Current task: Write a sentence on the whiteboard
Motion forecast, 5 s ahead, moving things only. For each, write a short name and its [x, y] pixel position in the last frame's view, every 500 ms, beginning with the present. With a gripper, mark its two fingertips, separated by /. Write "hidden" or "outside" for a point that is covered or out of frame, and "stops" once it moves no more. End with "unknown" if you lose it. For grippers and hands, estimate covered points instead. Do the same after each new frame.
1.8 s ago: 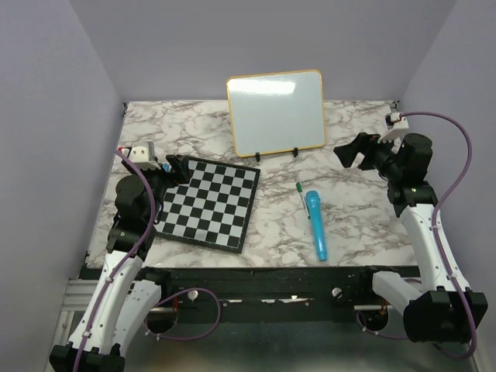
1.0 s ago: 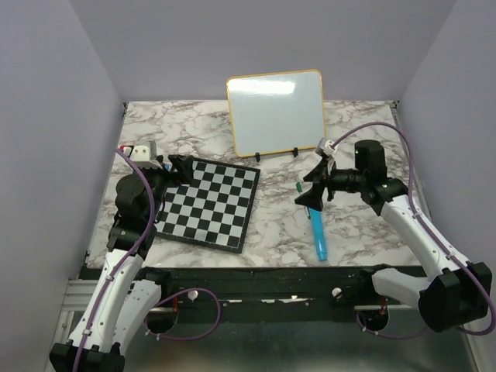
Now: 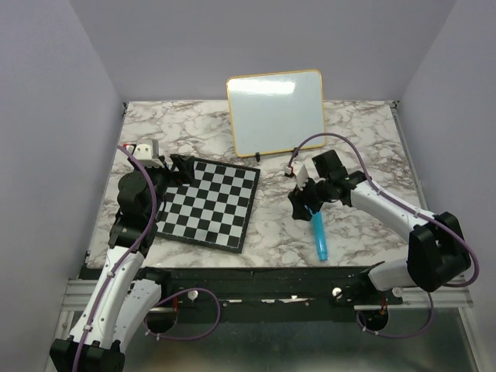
white marker pen: hidden hidden hidden [303, 202] [298, 202] [286, 198] [280, 204] stops
green marker cap: hidden hidden hidden hidden [285, 191] [273, 186] [264, 191] [265, 196] hidden hidden hidden
robot's left gripper: [168, 155]/[192, 155] [168, 155]/[193, 155] [167, 155]/[192, 155] [169, 155]/[193, 156] [181, 153]/[204, 159] [222, 171]/[233, 172] [256, 194]/[261, 191] [265, 191]/[269, 190] [266, 195]/[270, 195] stops
robot's right gripper: [293, 216]/[301, 203] [298, 221]/[306, 210] [302, 219]/[312, 208] [301, 213]/[309, 206] [305, 209]/[306, 207] [294, 204]/[295, 203] [287, 208]/[288, 207] [286, 212]/[287, 211] [286, 212]/[287, 211] [285, 218]/[287, 207] [281, 227]/[280, 212]

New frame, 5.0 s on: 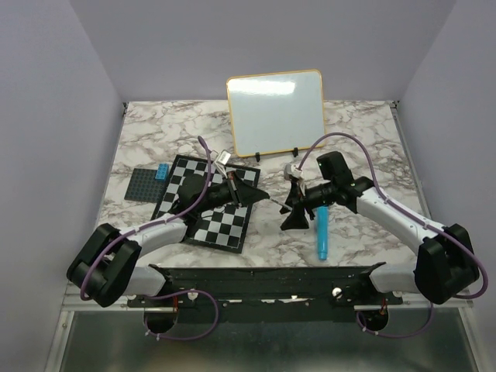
white marker pen: [280, 204] [269, 192] [266, 185] [266, 181] [268, 185] [269, 195] [271, 201] stops
green marker cap: hidden [248, 188] [247, 185] [247, 182] [248, 185] [251, 198] [253, 206] stops
robot's left gripper: [268, 194]/[268, 194] [254, 189]/[254, 189] [244, 180]/[244, 180] [247, 181]/[247, 181] [248, 182]/[248, 182] [237, 175]/[248, 183] [249, 200]/[256, 211] [253, 203]/[257, 214] [256, 203]/[258, 214] [259, 208]/[260, 214] [260, 211]/[260, 211]
robot's right gripper: [281, 227]/[280, 212] [275, 216]/[271, 204] [271, 202]/[267, 193] [272, 194]/[269, 187] [271, 189]/[271, 189] [276, 192]/[276, 192] [281, 204]/[281, 203] [281, 204]/[281, 203] [281, 204]/[281, 204] [281, 204]/[281, 204] [283, 210]/[278, 200]

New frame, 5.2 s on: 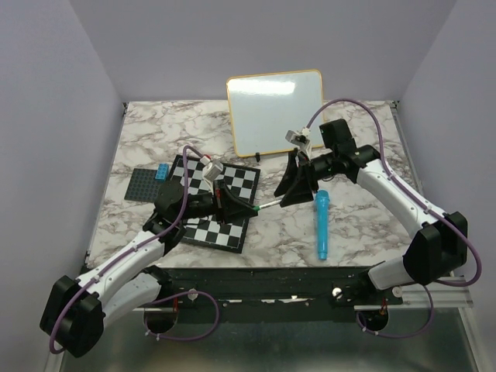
white marker pen: [273, 203] [271, 192] [273, 191] [273, 191] [273, 192] [274, 193] [281, 186] [294, 176] [309, 166] [312, 166] [314, 170]
green marker cap: [254, 208] [255, 201] [257, 198] [257, 198] [258, 199] [259, 200] [254, 202] hidden hidden [288, 230] [288, 230]
robot's left gripper: [258, 212]/[258, 212] [259, 203]/[259, 203] [261, 200]/[261, 200] [261, 201]/[261, 201] [261, 201]/[261, 201] [262, 202]/[262, 202] [260, 204]/[260, 204] [254, 207]/[254, 207] [283, 221]/[283, 221] [278, 216]/[286, 218] [240, 173]/[259, 179]
robot's right gripper: [280, 203]/[275, 194] [275, 194]/[272, 190] [273, 190]/[271, 187] [272, 193]/[271, 190] [273, 194]/[271, 191] [272, 193]/[271, 191] [273, 192]/[273, 192] [302, 168]/[302, 167] [316, 162]/[317, 162] [316, 164]/[317, 163] [318, 167]/[318, 167]

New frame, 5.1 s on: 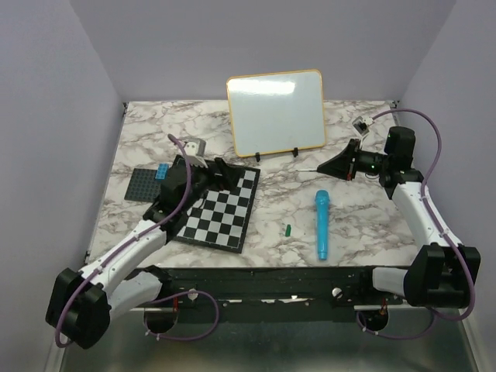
white marker pen: [314, 170] [317, 169] [319, 168] [327, 173] [328, 173] [328, 176] [327, 174] stops
robot's left gripper: [225, 165]/[244, 169] [207, 149]/[227, 148] [200, 146]/[222, 148] [192, 156]/[215, 160] [189, 158]/[212, 161] [193, 157]/[212, 159] [201, 141]/[214, 138] [216, 125]/[225, 123] [234, 106]/[238, 105] [241, 107]/[241, 107] [241, 101]/[241, 101]
robot's right gripper: [319, 168]/[319, 167] [319, 168]/[319, 167] [324, 166]/[325, 165] [333, 171]/[333, 170] [334, 172]/[334, 171] [334, 174]/[334, 173] [335, 168]/[335, 167] stops

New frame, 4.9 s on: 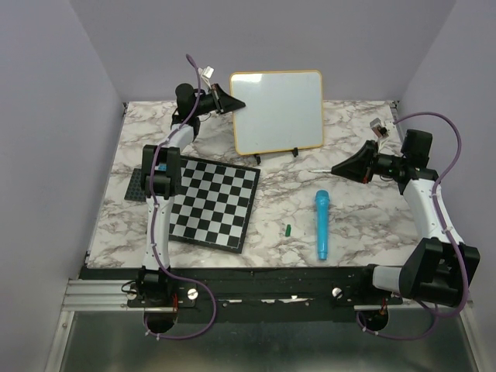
white marker pen: [327, 171] [327, 172] [328, 172] [328, 174] [321, 178] [313, 185] [311, 186] [306, 189] stops
yellow-framed whiteboard: [277, 112] [278, 105] [276, 124] [264, 152] [259, 171] [257, 173] stops
robot's left gripper: [242, 103]/[242, 103] [241, 87]/[241, 87] [238, 128]/[238, 128] [230, 149]/[230, 149] [226, 170]/[226, 170] [225, 173]/[225, 173] [225, 175]/[225, 175] [226, 176]/[226, 176] stops
robot's right gripper: [333, 169]/[333, 168] [333, 169]/[334, 168] [335, 171]/[335, 170] [334, 171]/[335, 170] [326, 176]/[326, 175] [319, 182]/[319, 180] [319, 182]/[319, 181] [311, 187]/[311, 185] stops

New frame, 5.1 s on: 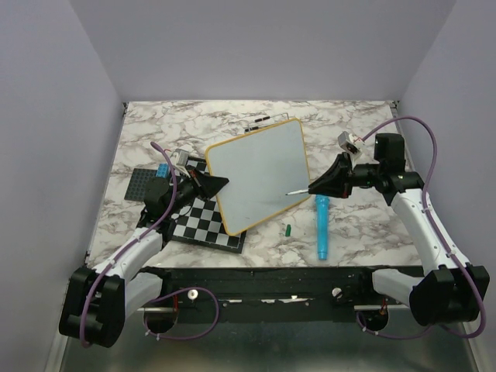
white marker pen: [303, 191] [299, 187] [294, 174] [283, 169] [274, 170] [264, 166] [253, 163] [246, 159] stops
robot's right gripper: [309, 188]/[309, 187] [304, 183]/[304, 182] [300, 170]/[300, 169] [286, 167]/[286, 166] [278, 166]/[278, 165] [271, 169]/[271, 168] [255, 162]/[255, 161] [248, 157]/[248, 156] stops

